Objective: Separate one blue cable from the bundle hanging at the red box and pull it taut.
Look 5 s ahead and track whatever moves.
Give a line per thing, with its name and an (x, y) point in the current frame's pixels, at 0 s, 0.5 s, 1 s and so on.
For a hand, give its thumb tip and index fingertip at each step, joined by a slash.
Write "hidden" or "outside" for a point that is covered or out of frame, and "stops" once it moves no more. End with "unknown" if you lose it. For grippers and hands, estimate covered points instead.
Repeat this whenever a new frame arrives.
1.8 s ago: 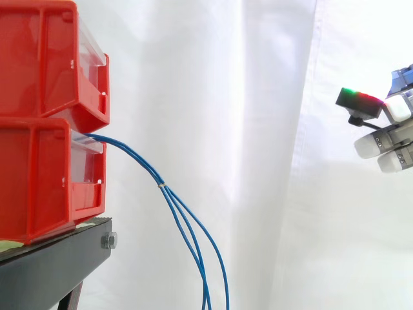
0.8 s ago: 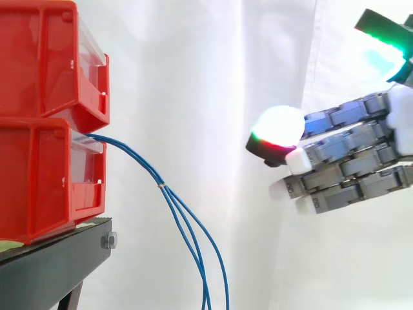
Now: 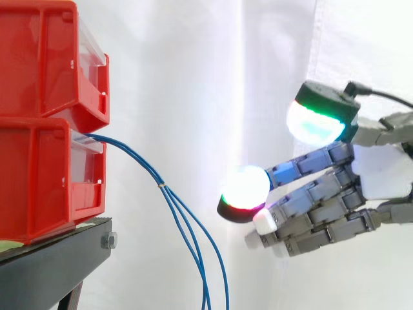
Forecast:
blue cable with yellow marker: (183, 204) (183, 204) (183, 204) (183, 204) (183, 204) (184, 204) (184, 204) (184, 204) (184, 204) (183, 203) (191, 202)
five-fingered robot hand: (296, 124)/(231, 189) (263, 143)/(197, 210) (230, 163)/(164, 232) (205, 180)/(138, 252) (211, 189)/(145, 264) (217, 175)/(154, 249) (219, 150)/(157, 219) (207, 159)/(140, 223) (205, 147)/(133, 207) (205, 145)/(128, 201) (202, 154)/(131, 198)

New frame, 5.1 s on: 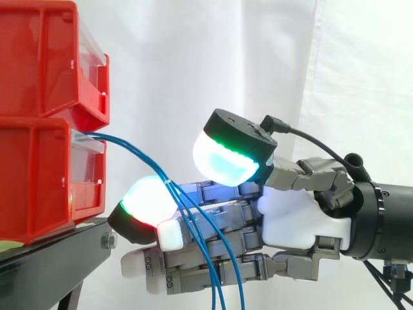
blue cable with yellow marker: (193, 202) (198, 200) (223, 184) (235, 174) (247, 165) (256, 157) (251, 160) (246, 162) (243, 166) (240, 167) (241, 160)
blue cable: (185, 207) (190, 205) (216, 183) (226, 176) (236, 168) (245, 161) (244, 163) (241, 164) (238, 167) (235, 167) (231, 158)
blue cable: (181, 207) (186, 205) (211, 179) (224, 172) (238, 164) (248, 160) (243, 162) (238, 163) (234, 164) (225, 170) (203, 187)
five-fingered robot hand: (201, 156)/(132, 198) (199, 156)/(136, 195) (198, 151)/(158, 170) (205, 138)/(170, 162) (211, 124)/(182, 154) (214, 114)/(192, 147) (223, 124)/(193, 148) (218, 112)/(193, 154) (219, 124)/(195, 162) (223, 136)/(199, 167) (223, 122)/(204, 162)

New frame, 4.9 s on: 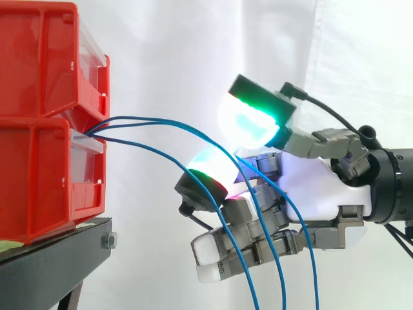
blue cable with yellow marker: (241, 160) (243, 160) (244, 153) (246, 147) (247, 142) (248, 147) (244, 156) (244, 159) (246, 159) (246, 157) (245, 155)
blue cable: (231, 158) (232, 161) (216, 169) (199, 177) (186, 183) stops
blue cable: (203, 187) (205, 187) (191, 193) (177, 199) (166, 203) stops
five-fingered robot hand: (225, 120)/(203, 162) (214, 129)/(205, 161) (216, 120)/(208, 155) (218, 110)/(212, 149) (219, 107)/(215, 145) (215, 123)/(214, 149) (223, 137)/(217, 165) (219, 137)/(216, 169) (217, 137)/(217, 168) (218, 134)/(217, 166) (218, 132)/(218, 165)

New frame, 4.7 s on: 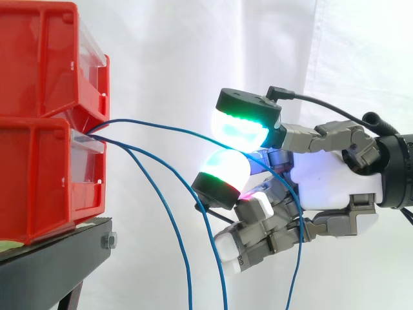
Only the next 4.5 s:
blue cable with yellow marker: (245, 155) (245, 155) (245, 155) (245, 155) (242, 167) (241, 177) (241, 186) stops
five-fingered robot hand: (218, 132)/(217, 165) (218, 132)/(218, 165) (218, 132)/(219, 165) (217, 131)/(219, 165) (223, 147)/(224, 181) (223, 159)/(227, 191) (225, 169)/(231, 201) stops

